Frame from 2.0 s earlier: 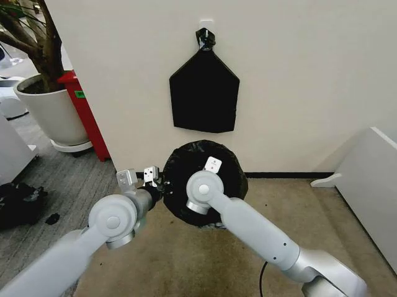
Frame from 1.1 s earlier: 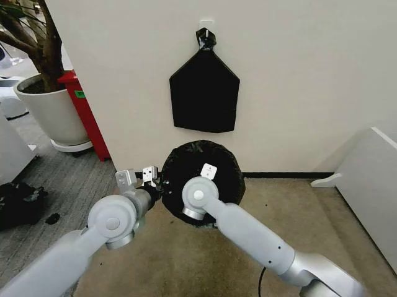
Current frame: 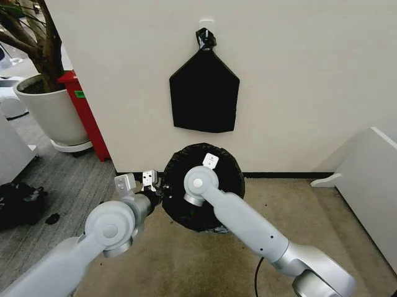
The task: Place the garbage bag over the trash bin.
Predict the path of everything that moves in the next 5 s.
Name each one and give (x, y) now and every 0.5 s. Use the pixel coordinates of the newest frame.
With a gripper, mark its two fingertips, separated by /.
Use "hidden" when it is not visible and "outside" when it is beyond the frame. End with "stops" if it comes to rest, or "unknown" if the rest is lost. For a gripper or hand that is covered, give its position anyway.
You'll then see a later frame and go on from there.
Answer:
black garbage bag: (203, 187) (200, 187) (200, 184) (200, 183) (200, 183) (201, 184) (198, 183) (195, 181) (193, 179) (195, 177) (194, 172)
round trash bin: (203, 189) (200, 189) (200, 186) (200, 184) (200, 185) (200, 186) (198, 185) (195, 183) (194, 181) (195, 179) (195, 174)
robot's left gripper: (173, 184)/(173, 184) (171, 185)/(171, 185) (169, 179)/(169, 179) (169, 179)/(169, 179) (169, 179)/(169, 179) (169, 180)/(169, 180) (170, 182)/(170, 182) (167, 185)/(167, 185) (164, 179)/(164, 179) (167, 188)/(167, 188) (167, 180)/(167, 180)
robot's right gripper: (202, 177)/(202, 177) (197, 180)/(197, 180) (203, 194)/(202, 194) (197, 183)/(197, 183) (206, 186)/(206, 186) (202, 184)/(202, 184) (206, 184)/(206, 184) (190, 179)/(190, 179) (205, 140)/(204, 139) (249, 161)/(240, 157) (245, 198)/(233, 188)

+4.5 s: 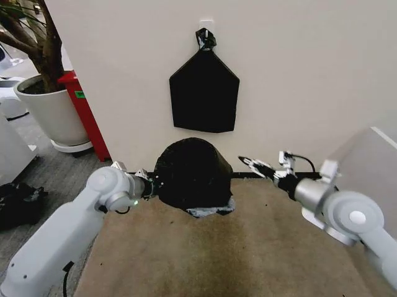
black garbage bag: (195, 177) (194, 172) (194, 166) (196, 166) (197, 166) (196, 166) (195, 166) (196, 166) (198, 163) (197, 162) (196, 181)
round trash bin: (195, 179) (195, 174) (195, 169) (196, 169) (198, 169) (196, 168) (195, 168) (196, 168) (198, 166) (197, 165) (197, 183)
robot's left gripper: (167, 188)/(167, 188) (167, 180)/(167, 180) (168, 180)/(168, 180) (169, 180)/(169, 180) (171, 181)/(171, 180) (169, 179)/(169, 179) (167, 180)/(167, 180) (168, 179)/(168, 179) (171, 177)/(171, 177) (169, 176)/(169, 176) (167, 188)/(167, 187)
robot's right gripper: (249, 161)/(240, 157) (245, 198)/(233, 188) (230, 208)/(219, 194) (224, 210)/(213, 196) (226, 215)/(213, 202) (228, 216)/(214, 204) (221, 213)/(207, 199) (219, 210)/(206, 196) (223, 210)/(209, 198) (223, 217)/(208, 205) (247, 209)/(227, 200)

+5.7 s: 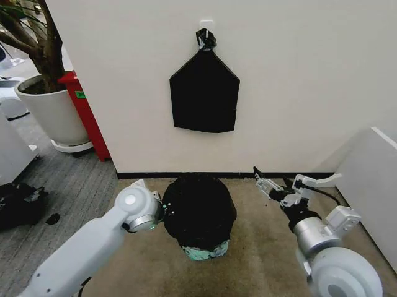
black garbage bag: (200, 216) (210, 217) (208, 221) stops
round trash bin: (200, 218) (210, 219) (208, 223) stops
robot's left gripper: (170, 216)/(170, 216) (181, 217)/(181, 217) (179, 221)/(180, 221) (179, 221)/(184, 219) (175, 218)/(191, 210) (167, 211)/(188, 201) (151, 173)/(173, 167) (116, 159)/(141, 164) (55, 185)/(88, 189) (62, 209)/(100, 211) (63, 208)/(101, 209)
robot's right gripper: (281, 174)/(258, 168) (279, 176)/(255, 169) (276, 176)/(253, 169) (273, 178)/(251, 171) (271, 179)/(249, 172) (268, 179)/(247, 171) (274, 179)/(251, 174) (281, 183)/(255, 181) (299, 197)/(271, 195) (314, 204)/(282, 202) (314, 206)/(283, 204)

